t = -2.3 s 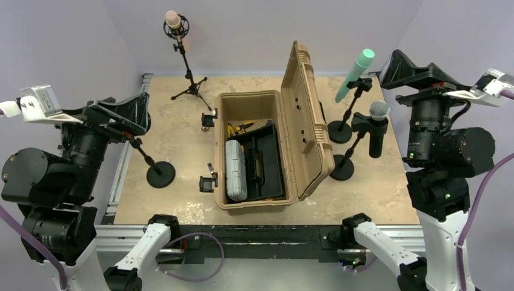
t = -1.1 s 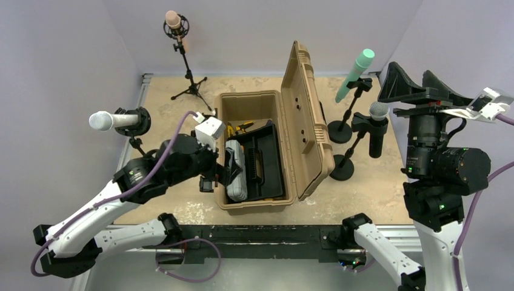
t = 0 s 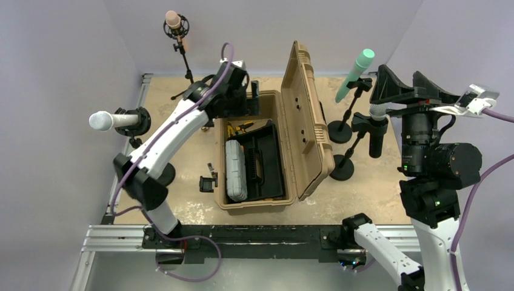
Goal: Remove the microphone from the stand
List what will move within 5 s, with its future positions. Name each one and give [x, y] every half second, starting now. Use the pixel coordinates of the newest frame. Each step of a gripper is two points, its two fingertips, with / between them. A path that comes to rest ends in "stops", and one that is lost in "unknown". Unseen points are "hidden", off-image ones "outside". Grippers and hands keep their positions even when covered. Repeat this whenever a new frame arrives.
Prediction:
tan toolbox with open lid: [271, 135] [271, 135] [271, 135] [270, 124] [269, 108] [269, 103] stops
robot's left gripper: [235, 114]/[259, 112] [234, 108]/[255, 105] [235, 109]/[256, 106] [244, 105]/[266, 101] [252, 90]/[270, 82] [247, 80]/[266, 74] [236, 58]/[257, 51] [214, 91]/[235, 88] [143, 127]/[171, 131] [71, 152]/[107, 141] [101, 138]/[134, 122]
robot's right gripper: [381, 63]/[415, 69] [381, 64]/[414, 70] [369, 65]/[402, 71] [364, 64]/[396, 69] [356, 65]/[387, 68] [349, 66]/[379, 67] [355, 64]/[384, 69] [343, 67]/[373, 64] [320, 60]/[347, 51] [303, 57]/[326, 44] [283, 68]/[303, 51]

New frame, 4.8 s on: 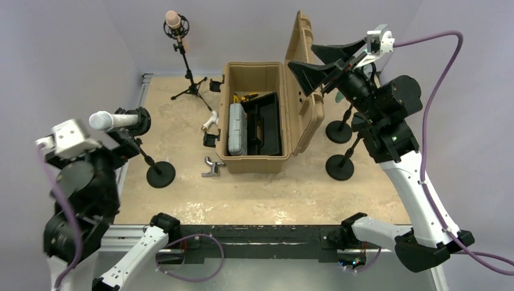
white microphone: [116, 121] [116, 121] [116, 121] [116, 121] [114, 120] [99, 114] [105, 112] [175, 117] [186, 143] [190, 154] [193, 153]
robot's left gripper: [87, 143]/[123, 128] [102, 132]/[132, 114] [103, 130]/[126, 111] [111, 122]/[125, 112] [108, 118]/[122, 109] [93, 114]/[107, 104] [75, 94]/[92, 86] [164, 106]/[178, 105] [177, 132]/[189, 132] [183, 142]/[195, 142] [185, 144]/[196, 143]
robot's right gripper: [290, 62]/[312, 46] [277, 72]/[296, 54] [280, 72]/[300, 56] [280, 71]/[301, 55] [279, 73]/[300, 57] [280, 72]/[302, 57] [280, 74]/[301, 60] [284, 75]/[306, 60] [282, 76]/[304, 61] [283, 76]/[306, 61] [288, 75]/[311, 60]

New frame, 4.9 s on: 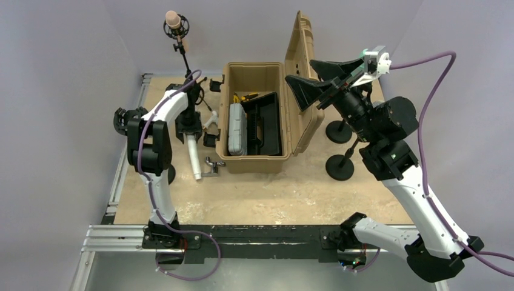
robot's left gripper: [185, 143]/[196, 142] [188, 147]/[198, 145] [185, 143]/[201, 140] [181, 126]/[199, 123] [141, 125]/[164, 119] [121, 142]/[136, 134] [122, 156]/[133, 140] [129, 160]/[136, 138] [128, 159]/[131, 133] stops
robot's right gripper: [288, 75]/[311, 60] [286, 75]/[309, 60] [285, 74]/[308, 60] [284, 72]/[308, 61] [281, 72]/[305, 61] [282, 72]/[306, 60] [279, 74]/[303, 61] [275, 78]/[298, 64] [270, 81]/[293, 66] stops

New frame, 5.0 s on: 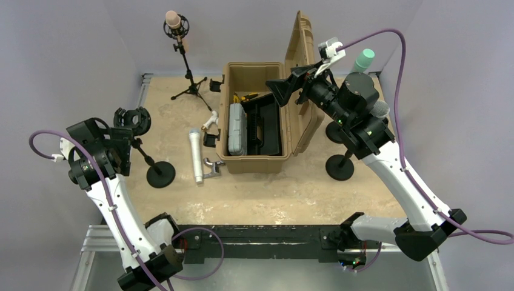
robot's left gripper: [129, 161]/[130, 136] [129, 161]/[130, 138] [129, 159]/[130, 139] [127, 151]/[128, 135] [134, 155]/[135, 142] [143, 169]/[145, 153] [126, 155]/[140, 131] [170, 109]/[187, 97] [161, 62]/[180, 52] [154, 23]/[174, 17] [164, 23]/[183, 19]
robot's right gripper: [268, 81]/[291, 69] [266, 81]/[289, 69] [266, 81]/[289, 69] [264, 82]/[287, 70] [264, 82]/[287, 70] [264, 82]/[287, 70] [265, 84]/[288, 72] [281, 84]/[306, 73] [313, 83]/[341, 72] [316, 88]/[345, 78] [311, 86]/[340, 76]

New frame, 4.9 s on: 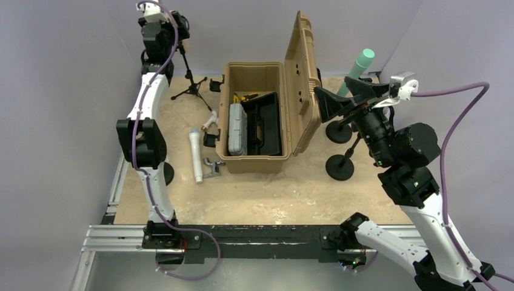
white microphone: [197, 156] [197, 156] [197, 156] [197, 156] [197, 156] [194, 156] [189, 156] [187, 157] [183, 156] [179, 154] [179, 154]
pink microphone: [177, 31] [177, 31] [175, 36] [169, 48] [175, 86] [190, 136] [189, 149] [199, 159] [198, 162] stops
robot's left gripper: [162, 24]/[183, 21] [168, 24]/[179, 22] [161, 12]/[173, 10] outside [168, 82]/[180, 79] [182, 128]/[192, 125] [179, 133]/[189, 130] [191, 139]/[199, 136] [195, 138]/[201, 136] [180, 97]/[195, 92] [179, 74]/[189, 69]
robot's right gripper: [315, 86]/[344, 76] [308, 84]/[337, 76] [308, 85]/[336, 75] [312, 88]/[339, 78] [316, 93]/[343, 82] [324, 95]/[351, 83] [323, 96]/[350, 84] [319, 97]/[346, 86] [320, 97]/[346, 86] [317, 97]/[344, 86] [322, 91]/[351, 82]

